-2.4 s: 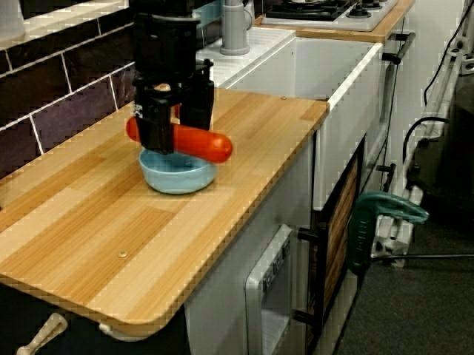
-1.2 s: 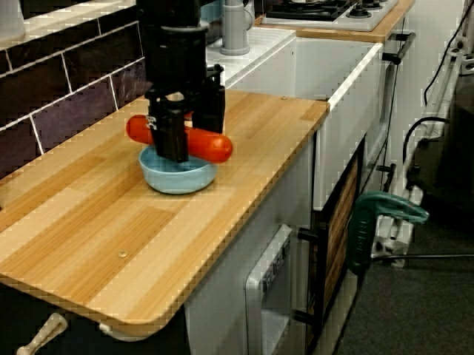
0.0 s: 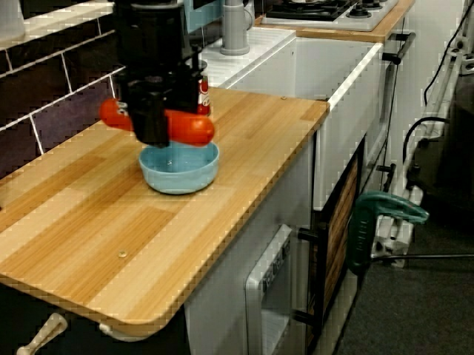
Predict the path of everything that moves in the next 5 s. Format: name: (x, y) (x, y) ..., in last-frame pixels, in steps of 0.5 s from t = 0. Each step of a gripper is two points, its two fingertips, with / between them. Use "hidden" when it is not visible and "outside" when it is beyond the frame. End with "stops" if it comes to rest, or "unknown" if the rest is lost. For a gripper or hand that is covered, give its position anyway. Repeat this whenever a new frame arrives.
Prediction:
red toy sausage: (157, 122) (103, 180) (69, 214) (64, 212) (60, 209) (60, 210) (60, 210) (60, 210) (60, 212) stops
light blue bowl: (179, 165) (179, 165) (179, 165) (179, 165) (179, 165) (179, 165) (179, 165) (179, 165) (180, 165) (182, 165) (190, 153)
black robot gripper: (156, 145)/(181, 124) (101, 206)/(129, 182) (69, 237)/(100, 210) (71, 225)/(106, 194) (73, 213)/(111, 178) (98, 201)/(134, 169) (124, 190)/(158, 159) (150, 178)/(181, 149) (163, 187)/(187, 160) (173, 200)/(189, 175) (181, 194)/(193, 171)

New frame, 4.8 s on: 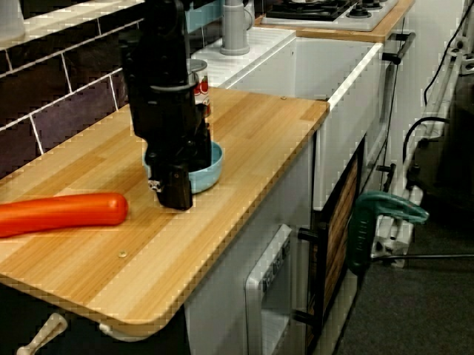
light blue bowl: (183, 165) (201, 136) (222, 107) (247, 78) (273, 48) (271, 66) (270, 84) (269, 101) stops
black robot gripper: (179, 208)/(190, 184) (185, 172)/(196, 152) (199, 137)/(209, 120) (222, 102)/(232, 87) (245, 67)/(256, 53) (243, 86)/(258, 70) (240, 104)/(260, 86) (238, 123)/(262, 102) (230, 101)/(256, 83) (220, 69)/(249, 55) (220, 52)/(249, 40)

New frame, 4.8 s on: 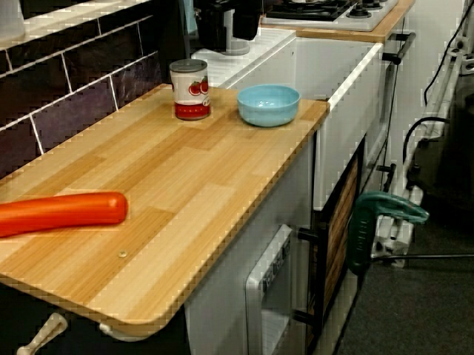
tomato can: (190, 89) (190, 89) (190, 89) (189, 90) (185, 92) (180, 95) (174, 99) (159, 109) (141, 120) (127, 132) (113, 144)
black robot gripper: (215, 50)/(244, 38) (227, 53)/(255, 42) (224, 63)/(250, 52) (216, 74)/(239, 63) (202, 83)/(225, 73) (188, 92)/(210, 83) (176, 96)/(196, 88) (162, 96)/(178, 88) (144, 98)/(158, 90) (134, 107)/(147, 100) (123, 116)/(136, 109)

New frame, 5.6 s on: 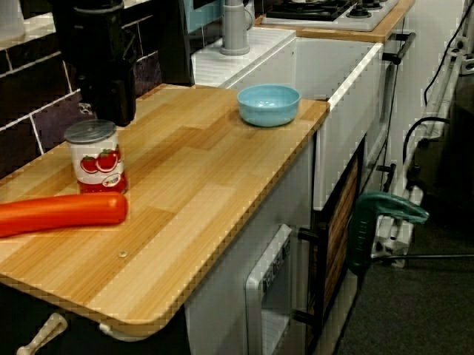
tomato can: (96, 159) (96, 159) (96, 159) (96, 159) (96, 159) (96, 159) (96, 159) (96, 159) (96, 159) (100, 159) (122, 157)
black robot gripper: (110, 127)/(123, 121) (110, 111)/(124, 107) (102, 97)/(117, 94) (82, 86)/(97, 84) (47, 99)/(68, 81) (18, 117)/(44, 82) (24, 132)/(46, 99) (25, 149)/(46, 116) (24, 167)/(44, 134) (46, 173)/(64, 142) (78, 165)/(95, 135)

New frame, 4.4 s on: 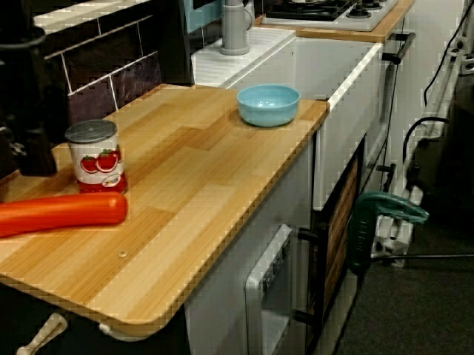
tomato can: (96, 159) (117, 158) (139, 156) (170, 154) (202, 152) (209, 152) stops
black robot gripper: (40, 175)/(58, 143) (71, 167)/(89, 136) (103, 159)/(120, 129) (136, 157)/(153, 126) (169, 155)/(185, 124) (174, 150)/(189, 120) (180, 135)/(198, 104) (187, 117)/(209, 86) (198, 117)/(225, 85) (215, 143)/(247, 111) (228, 166)/(263, 134)

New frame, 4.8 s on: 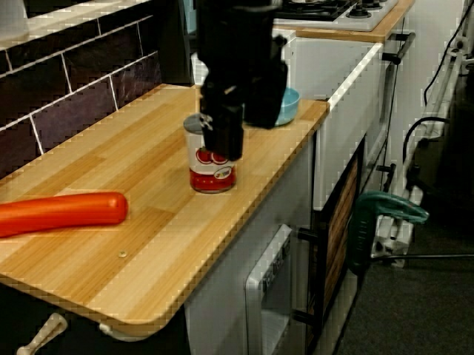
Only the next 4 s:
tomato can: (210, 152) (210, 152) (206, 148) (197, 141) (190, 134) (185, 127) (181, 124) stops
black robot gripper: (226, 158)/(261, 126) (232, 177)/(265, 146) (227, 186)/(259, 156) (204, 180)/(237, 151) (195, 175)/(227, 146) (189, 170)/(221, 141) (179, 168)/(209, 138) (161, 169)/(190, 139) (144, 169)/(171, 139)

